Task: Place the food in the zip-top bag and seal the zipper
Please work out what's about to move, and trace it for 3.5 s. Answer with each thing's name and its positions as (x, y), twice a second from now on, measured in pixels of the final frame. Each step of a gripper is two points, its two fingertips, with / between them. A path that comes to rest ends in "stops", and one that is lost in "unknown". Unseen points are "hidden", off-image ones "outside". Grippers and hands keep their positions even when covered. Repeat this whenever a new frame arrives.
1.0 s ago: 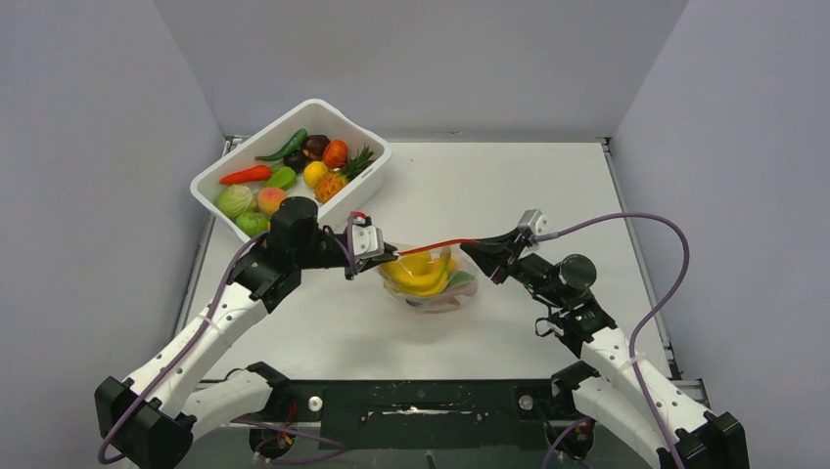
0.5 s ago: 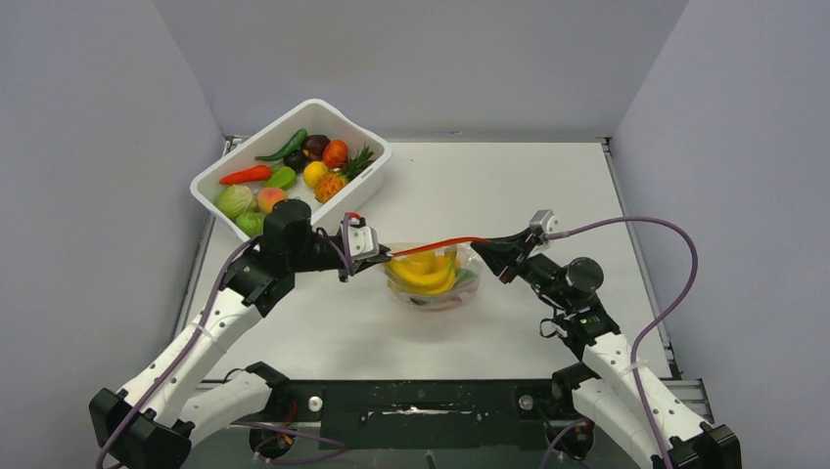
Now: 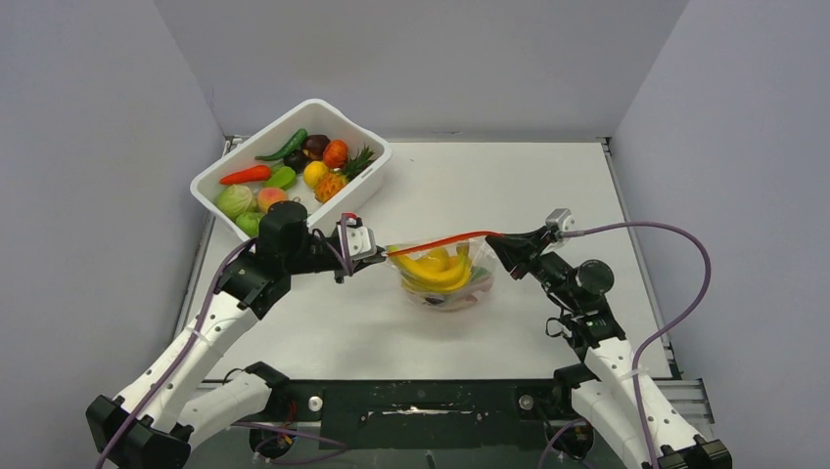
zip-top bag of food: (442, 271) (444, 273) (448, 272) (457, 267) (484, 246) (499, 236) stops
robot's left gripper: (383, 252)/(384, 256) (381, 253)/(382, 257) (378, 248)/(381, 257) (362, 231)/(374, 250) (352, 229)/(373, 253) (348, 228)/(374, 248) (318, 209)/(350, 214) (307, 193)/(340, 194)
robot's right gripper: (489, 235)/(491, 233) (496, 238)/(497, 236) (491, 242)/(493, 241) (495, 230)/(497, 229) (534, 208)/(536, 209) (547, 202)/(562, 209) (539, 198)/(574, 212) (545, 203)/(582, 214)

